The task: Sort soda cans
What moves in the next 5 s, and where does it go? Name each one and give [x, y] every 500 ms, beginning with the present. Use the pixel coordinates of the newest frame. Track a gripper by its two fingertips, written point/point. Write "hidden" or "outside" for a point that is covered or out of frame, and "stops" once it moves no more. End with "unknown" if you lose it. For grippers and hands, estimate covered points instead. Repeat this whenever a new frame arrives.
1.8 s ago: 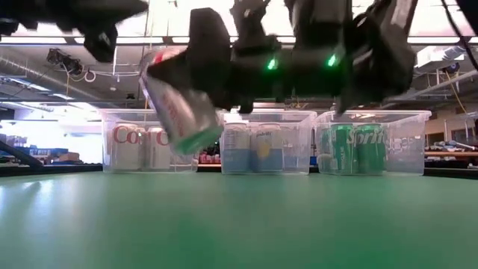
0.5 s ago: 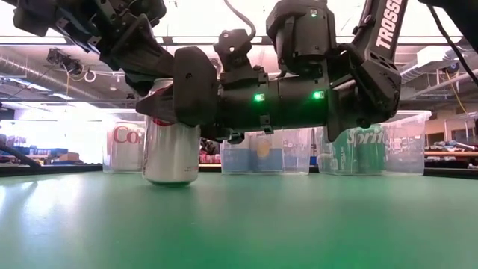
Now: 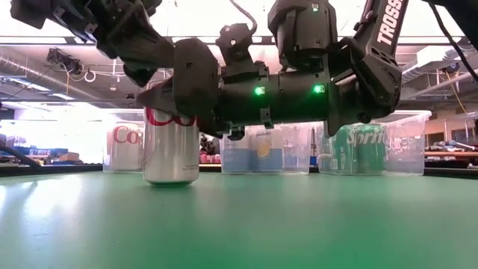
silver Diet Coke can: [172, 132] [170, 132] [173, 133] [173, 133] [175, 132] [170, 133] [166, 133] [165, 133] [178, 80] [164, 73] [155, 102]
robot's left gripper: [184, 65]/[184, 65] [159, 51]/[159, 51] [149, 14]/outside [166, 73]/[155, 41] [181, 99]/[177, 75] [178, 88]/[172, 58] [177, 107]/[168, 91] [169, 118]/[161, 107] [176, 69]/[176, 59] [158, 60]/[169, 59] [148, 97]/[160, 98]
robot's right gripper: [141, 103]/[170, 120] [141, 86]/[170, 105] [171, 39]/[194, 63] [248, 42]/[257, 66] [251, 36]/[259, 62] stops

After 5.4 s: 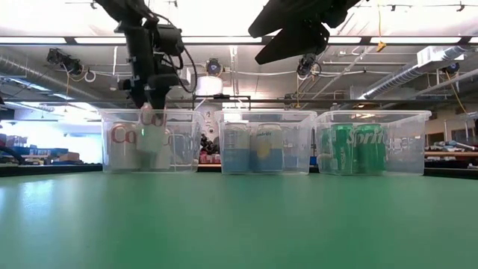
silver Diet Coke can: [152, 129] [150, 135] [151, 139] [152, 143] [153, 147] stops
robot's left gripper: [146, 117]/[158, 118] [142, 126]/[159, 124] [143, 127]/[161, 123] [145, 131]/[163, 128] [141, 132]/[162, 129] [148, 125]/[163, 123] [144, 122]/[160, 122] [170, 94]/[174, 94] [190, 39]/[190, 38] [179, 43]/[179, 43] [174, 40]/[174, 40]
robot's right gripper: [253, 36]/[260, 60] [253, 36]/[259, 60] [253, 37]/[259, 60] [252, 38]/[259, 60] [253, 38]/[259, 60] [253, 38]/[259, 60] [249, 31]/[256, 55] [246, 41]/[251, 50] [261, 93]/[261, 93] [320, 78]/[320, 78] [360, 71]/[360, 71]

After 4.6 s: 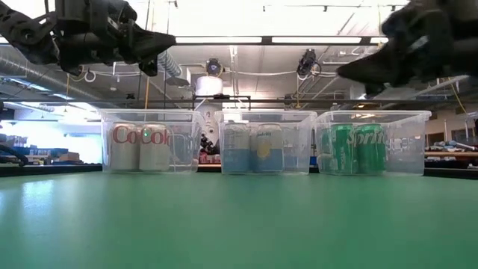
robot's left gripper: [176, 40]/[176, 40] [173, 46]/[173, 46] [173, 41]/[173, 41] [173, 42]/[173, 41] [152, 34]/[152, 34] [142, 49]/[142, 49] [130, 64]/[130, 64] [130, 61]/[130, 61] [129, 70]/[129, 70] stops
robot's right gripper: [334, 73]/[334, 73] [360, 69]/[360, 69] [356, 78]/[356, 78] [369, 78]/[369, 78] [367, 91]/[367, 91] [367, 87]/[367, 87] [367, 87]/[367, 87] [366, 87]/[366, 87] [364, 90]/[364, 90] stops

